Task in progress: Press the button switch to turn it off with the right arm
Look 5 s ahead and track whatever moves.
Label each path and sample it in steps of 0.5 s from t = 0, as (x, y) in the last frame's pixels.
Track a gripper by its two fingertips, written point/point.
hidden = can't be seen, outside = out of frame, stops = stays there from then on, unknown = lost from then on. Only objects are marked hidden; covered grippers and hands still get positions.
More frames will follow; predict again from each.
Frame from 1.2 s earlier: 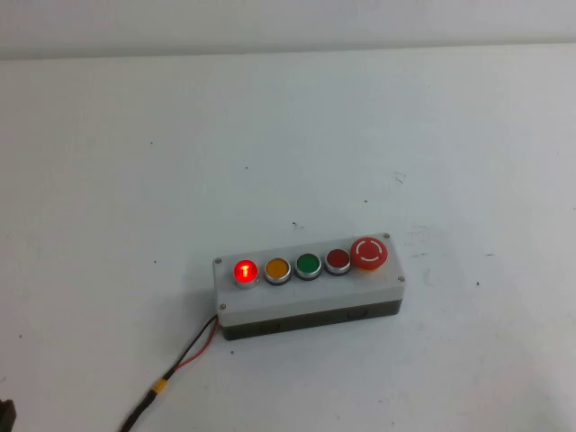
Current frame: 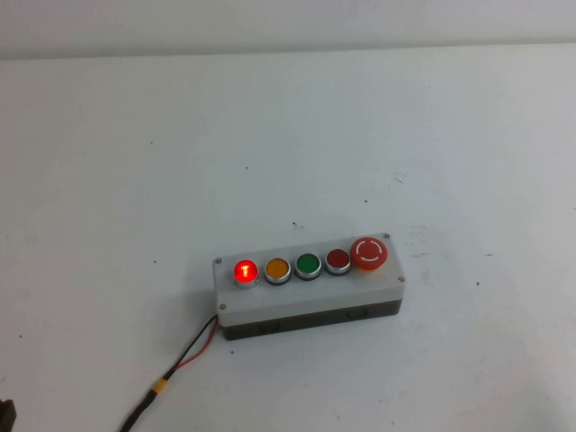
robot's right gripper: outside outside outside (511, 291)/(512, 291) (281, 262)/(281, 262) (246, 263)/(247, 263) (241, 261)/(241, 261) (243, 272)/(243, 272) (264, 232)/(264, 232) (386, 221)/(386, 220) outside

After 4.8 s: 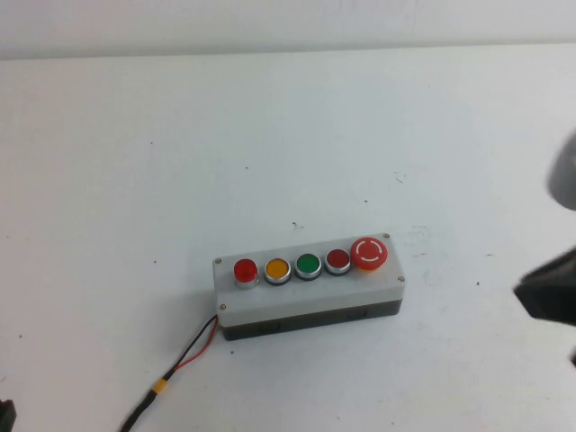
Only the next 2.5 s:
robot's right gripper: (525, 288)/(525, 287) outside outside outside outside outside

